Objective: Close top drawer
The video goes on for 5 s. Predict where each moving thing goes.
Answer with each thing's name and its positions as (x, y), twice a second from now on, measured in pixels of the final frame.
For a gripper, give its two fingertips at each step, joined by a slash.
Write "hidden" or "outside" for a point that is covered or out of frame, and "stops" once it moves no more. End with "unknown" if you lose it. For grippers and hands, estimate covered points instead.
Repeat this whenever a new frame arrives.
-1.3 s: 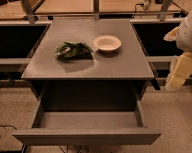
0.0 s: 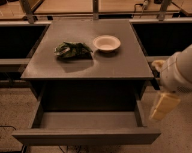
gray top drawer: (88, 115) (88, 115) (88, 115) (88, 115) (88, 115) (88, 115) (88, 115) (88, 115) (88, 115) (88, 114) (88, 111)
robot gripper with yellow fingers: (152, 64)/(152, 119) (146, 83)/(148, 139) (147, 88)/(149, 143) (141, 112)/(143, 147) (136, 128)/(137, 144) (132, 136)/(132, 140) (131, 138)/(131, 142) (130, 141)/(129, 146) (126, 142)/(126, 146) (122, 139)/(122, 143) (119, 132)/(118, 137)

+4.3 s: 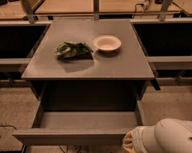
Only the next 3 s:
gray top drawer: (88, 115) (88, 112) (88, 107) (88, 100) (88, 97) stops
robot gripper with yellow fingers: (123, 141)/(123, 145) (120, 134)/(119, 139) (117, 126)/(117, 130) (113, 115)/(113, 119) (111, 108)/(110, 112) (110, 105)/(110, 109) (111, 103)/(110, 107)

